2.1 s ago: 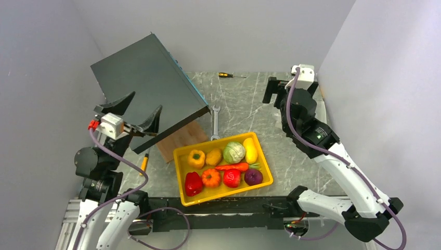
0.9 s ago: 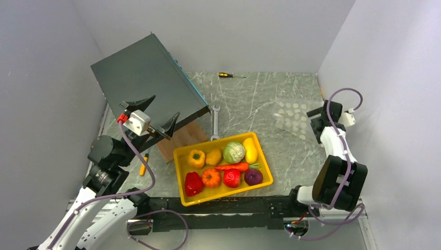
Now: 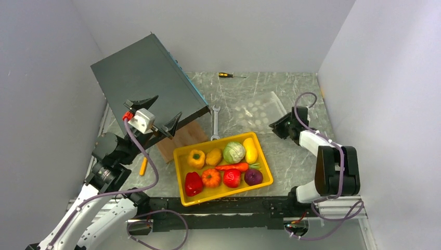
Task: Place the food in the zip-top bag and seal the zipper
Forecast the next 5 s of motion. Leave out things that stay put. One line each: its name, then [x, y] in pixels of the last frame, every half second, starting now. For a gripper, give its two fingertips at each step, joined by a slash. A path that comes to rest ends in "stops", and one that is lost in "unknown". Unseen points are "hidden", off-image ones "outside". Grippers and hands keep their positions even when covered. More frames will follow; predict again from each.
clear zip-top bag: [260, 113] [256, 114] [256, 114] [249, 113] [247, 114] [242, 113] [239, 111] [247, 110] [279, 122] [288, 134] [290, 138]
robot's left gripper: [159, 96]/[181, 111] [162, 96]/[184, 112] [165, 97]/[186, 114] [166, 97]/[187, 114] [170, 98]/[190, 115] [171, 99]/[191, 114] [163, 101]/[185, 115] [173, 99]/[193, 115] [214, 99]/[230, 116] [245, 116]/[265, 128] [243, 121]/[263, 131]
robot's right gripper: [271, 125]/[274, 129] [282, 108]/[292, 118] [275, 107]/[282, 113] [270, 108]/[273, 111] [272, 107]/[275, 110] [262, 107]/[264, 111] [256, 107]/[256, 108] [271, 92]/[271, 92] [288, 107]/[288, 107] [297, 114]/[298, 114] [288, 126]/[289, 126]

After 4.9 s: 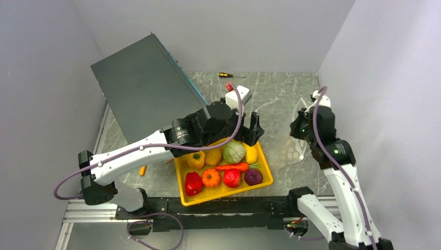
clear zip-top bag: [291, 138] [278, 135] [276, 135] [276, 135] [277, 138] [277, 141] [278, 141] [280, 140] [286, 141] [295, 143] [285, 152]
robot's left gripper: [243, 120]/[263, 131] [238, 120]/[257, 126] [247, 121]/[262, 124] [253, 121]/[265, 123] [262, 125]/[262, 125] [264, 128]/[264, 128] [266, 127]/[266, 127] [269, 125]/[269, 125] [266, 127]/[271, 128] [255, 130]/[271, 135] [232, 144]/[248, 154]
robot's right gripper: [293, 124]/[293, 124] [266, 132]/[266, 132] [263, 134]/[264, 134] [264, 134]/[264, 134] [266, 131]/[276, 133] [285, 128]/[298, 132] [283, 131]/[296, 135] [280, 134]/[290, 136] [291, 136]/[291, 136] [309, 135]/[309, 135] [273, 145]/[273, 145]

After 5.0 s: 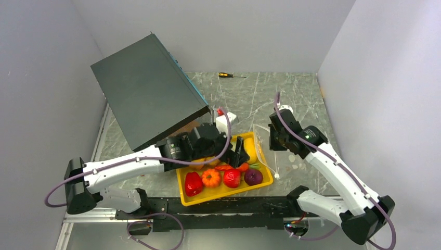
red apple: [232, 178] hidden hidden hidden hidden [254, 154] [260, 153] [263, 151] [275, 160] [280, 160] [285, 160]
robot's left gripper: [233, 146]/[249, 157] [228, 167]/[246, 180] [224, 174]/[243, 184] [225, 175]/[240, 183] [233, 168]/[246, 176] [243, 147]/[254, 153] [250, 151]/[262, 156] [256, 149]/[267, 153] [252, 148]/[269, 152] [246, 140]/[263, 146] [231, 150]/[249, 161]

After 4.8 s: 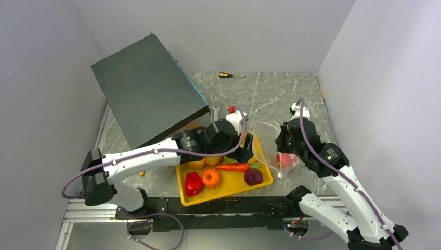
red apple: [285, 160] [285, 160] [288, 160] [289, 160] [288, 160] [288, 160] [281, 158] [278, 160] [277, 161] [280, 169] [284, 172]
green cabbage: [233, 153] hidden hidden hidden hidden [241, 152] [255, 152] [261, 148] [264, 140] [271, 148] [276, 151]
robot's left gripper: [234, 145]/[252, 155] [223, 150]/[240, 162] [227, 145]/[243, 158] [227, 146]/[241, 158] [230, 151]/[233, 154] [238, 149]/[239, 150] [255, 151]/[256, 151] [255, 146]/[256, 146] [267, 136]/[268, 136] [260, 138]/[277, 133] [253, 138]/[269, 142]

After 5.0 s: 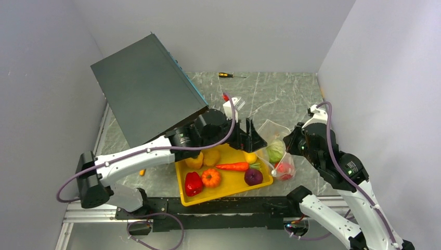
purple onion: [254, 177] [254, 177] [254, 177] [255, 177] [253, 177] [250, 176] [252, 158] [259, 147] [274, 153] [281, 161] [280, 162]
robot's left gripper: [250, 138]/[266, 144] [242, 171]/[257, 184] [244, 174]/[260, 182] [241, 174]/[256, 178] [246, 177]/[260, 180] [244, 174]/[256, 178] [241, 158]/[254, 164] [251, 145]/[264, 153] [267, 150]/[279, 159] [270, 154]/[286, 167] [258, 150]/[275, 162]

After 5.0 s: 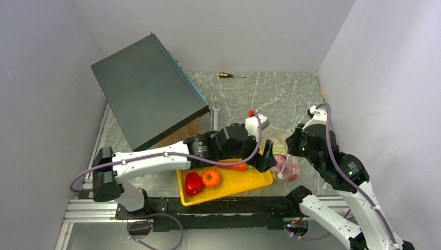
red bell pepper: [194, 184] [194, 184] [194, 184] [193, 185] [193, 186] [193, 183] hidden hidden [265, 146] [270, 157] [270, 162]
robot's left gripper: [260, 150]/[276, 163] [234, 161]/[251, 172] [210, 169]/[230, 178] [183, 174]/[203, 183] [186, 179]/[203, 191] [186, 178]/[200, 187] [197, 169]/[212, 179] [234, 155]/[248, 164] [258, 145]/[270, 150] [263, 149]/[278, 154] [261, 147]/[276, 154]

